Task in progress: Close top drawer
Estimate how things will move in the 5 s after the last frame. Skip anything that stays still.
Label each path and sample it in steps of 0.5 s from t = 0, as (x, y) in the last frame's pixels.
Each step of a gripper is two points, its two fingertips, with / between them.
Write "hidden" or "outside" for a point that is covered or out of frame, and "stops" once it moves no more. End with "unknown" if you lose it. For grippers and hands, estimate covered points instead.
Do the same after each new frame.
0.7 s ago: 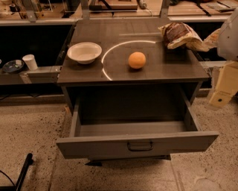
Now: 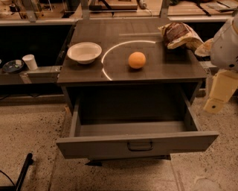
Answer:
gray drawer with black handle: (136, 122) (136, 122) (136, 122) (136, 122) (136, 122) (136, 122) (136, 121) (136, 121) (136, 121) (135, 113) (134, 110)
robot gripper with tan fingers: (196, 53)/(203, 114) (187, 82)/(193, 122) (179, 111)/(182, 130) (172, 134)/(173, 138) (166, 142)/(168, 147) (161, 151)/(162, 155) (159, 152)/(160, 161) (158, 149)/(161, 165) (158, 145)/(162, 169) (159, 133)/(164, 179) (160, 131)/(163, 176)

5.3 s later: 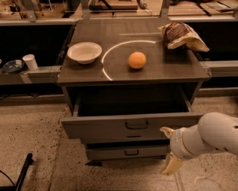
gray drawer with black handle: (134, 108) (134, 108) (134, 108) (134, 108) (134, 108) (133, 106) (132, 99) stops
robot gripper with tan fingers: (160, 129)/(163, 173) (157, 136)/(157, 155) (152, 139)/(153, 142) (150, 137)/(151, 140) (151, 134)/(151, 146) (152, 128)/(151, 154) (156, 118)/(154, 162) (153, 124)/(153, 149) (151, 130)/(151, 137) (151, 123)/(150, 137) (154, 114)/(150, 146)

